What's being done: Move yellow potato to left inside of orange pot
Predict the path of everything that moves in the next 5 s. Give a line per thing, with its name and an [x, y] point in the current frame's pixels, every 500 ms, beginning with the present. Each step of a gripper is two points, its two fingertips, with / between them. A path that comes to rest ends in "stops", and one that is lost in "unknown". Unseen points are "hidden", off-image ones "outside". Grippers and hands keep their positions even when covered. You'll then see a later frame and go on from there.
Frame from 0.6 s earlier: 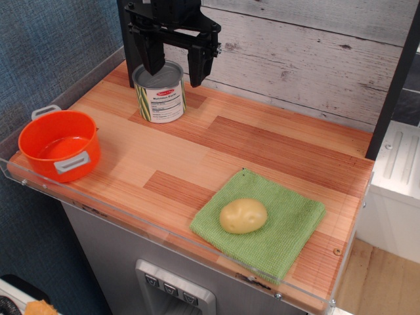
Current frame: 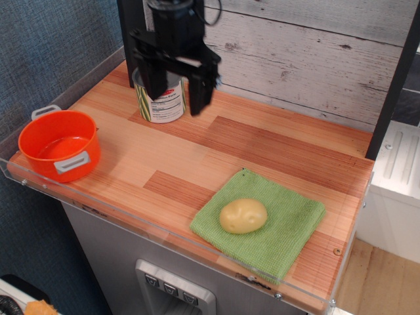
yellow potato: [243, 216] [243, 216] [243, 216] [243, 216] [242, 216] [221, 195] [186, 160] [121, 128] [76, 121] [57, 127] [56, 138]
black robot gripper: [156, 98]/[195, 115] [191, 137]/[220, 165] [226, 176]/[245, 216] [234, 199]/[249, 238] [235, 210]/[247, 245] [213, 192]/[226, 220] [176, 159]/[195, 182] [107, 132]/[139, 146] [62, 130]/[95, 136] [43, 138]/[77, 141] [40, 148]/[74, 149]

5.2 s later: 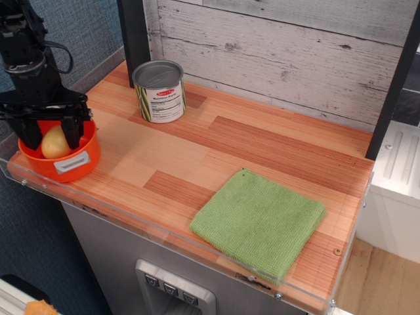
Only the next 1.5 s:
yellow potato: [56, 142] [55, 148] [49, 147] [43, 147]
black robot gripper: [34, 149]/[73, 148] [34, 147]/[78, 146] [53, 123]/[100, 126] [73, 99]/[122, 106]

